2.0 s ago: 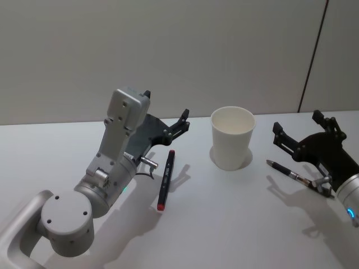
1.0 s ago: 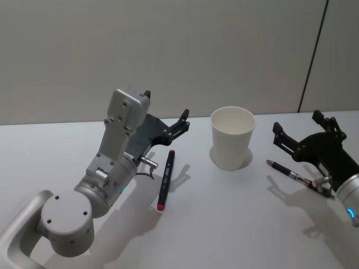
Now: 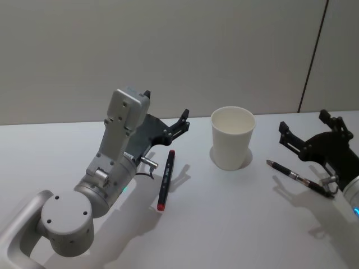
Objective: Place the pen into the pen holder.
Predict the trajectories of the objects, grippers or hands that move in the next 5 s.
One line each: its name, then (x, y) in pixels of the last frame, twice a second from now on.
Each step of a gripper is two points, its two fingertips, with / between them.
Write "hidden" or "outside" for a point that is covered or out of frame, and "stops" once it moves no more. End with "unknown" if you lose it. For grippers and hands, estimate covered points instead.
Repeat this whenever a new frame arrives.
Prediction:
robot's right gripper: (282, 124)/(320, 112) (301, 130)/(341, 119) (312, 146)/(352, 135) (303, 157)/(341, 145) (292, 166)/(327, 153) (286, 174)/(319, 161) (281, 178)/(314, 165) (281, 178)/(307, 168) (283, 177)/(304, 169) (284, 176)/(301, 170) (286, 176)/(299, 171)

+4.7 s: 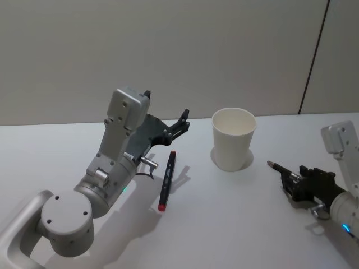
black ballpoint pen: (300, 179) (299, 179) (299, 179) (298, 174) (298, 162) (299, 135) (301, 98) (304, 60) (285, 54) (261, 56) (240, 69)
robot's right gripper: (285, 176)/(300, 170) (286, 176)/(298, 171) (288, 171)/(294, 169) (289, 169)/(294, 167) (288, 159)/(293, 157) (293, 131)/(299, 130) (304, 92)/(310, 90) (302, 48)/(309, 46) (282, 38)/(288, 36) (254, 47)/(259, 45) (234, 59)/(239, 56)

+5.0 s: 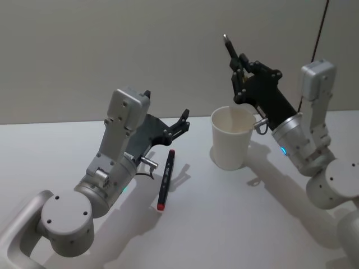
black ballpoint pen: (240, 69) (235, 97) (230, 125) (227, 132) stops
robot's left gripper: (149, 94)/(185, 113) (149, 94)/(185, 113) (149, 94)/(185, 113) (149, 94)/(185, 113) (149, 94)/(185, 113) (149, 94)/(185, 113) (149, 94)/(185, 113) (149, 94)/(185, 113) (149, 94)/(185, 113) (147, 103)/(184, 120) (140, 124)/(177, 140)
robot's right gripper: (234, 59)/(239, 56) (228, 70)/(233, 67) (223, 75)/(233, 70) (214, 80)/(240, 66) (223, 78)/(258, 62) (241, 77)/(278, 63) (255, 90)/(292, 78) (270, 113)/(308, 100) (276, 124)/(314, 112) stops

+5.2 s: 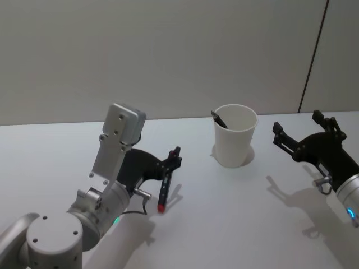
robot's left gripper: (140, 134)/(176, 150) (143, 159)/(180, 172) (149, 169)/(185, 182) (147, 175)/(182, 186) (146, 179)/(182, 190) (148, 184)/(183, 194) (146, 186)/(182, 196) (148, 188)/(178, 196) (153, 188)/(177, 195) (158, 188)/(175, 193) (160, 188)/(172, 192)

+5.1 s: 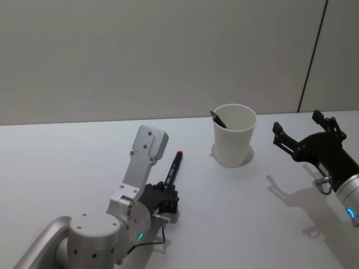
black marker with red ends: (169, 180) (168, 178) (164, 167) (161, 144) (157, 117) (161, 95) (191, 96) (224, 107) (240, 115) (244, 117) (246, 118)
robot's left gripper: (161, 188)/(171, 191) (160, 188)/(167, 190) (158, 178)/(165, 180) (148, 155)/(156, 156) (138, 126)/(146, 127) (151, 106)/(158, 108) (179, 105)/(187, 109) (212, 121)/(219, 127) (225, 129)/(231, 135) (229, 131)/(235, 137) (230, 132)/(236, 138)
robot's right gripper: (276, 124)/(314, 112) (276, 124)/(314, 112) (276, 124)/(314, 112) (276, 124)/(314, 112) (276, 124)/(314, 112) (276, 124)/(314, 112) (276, 124)/(314, 112) (276, 124)/(314, 112) (276, 124)/(314, 112) (273, 125)/(309, 112) (280, 132)/(311, 123)

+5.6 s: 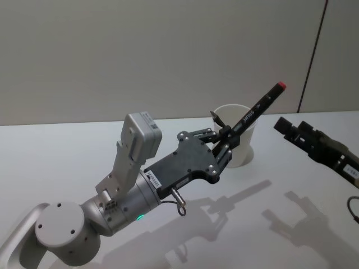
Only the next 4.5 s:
robot's left gripper: (230, 132)/(236, 138) (230, 132)/(236, 138) (230, 132)/(236, 138) (230, 132)/(236, 138) (230, 132)/(236, 138) (230, 132)/(236, 138) (230, 132)/(236, 138) (230, 132)/(236, 138) (227, 125)/(244, 143) (220, 119)/(250, 151)
robot's right gripper: (280, 121)/(302, 124) (266, 108)/(284, 117) (251, 103)/(269, 115) (238, 102)/(258, 114) (237, 103)/(251, 111) (240, 106)/(246, 109) stops

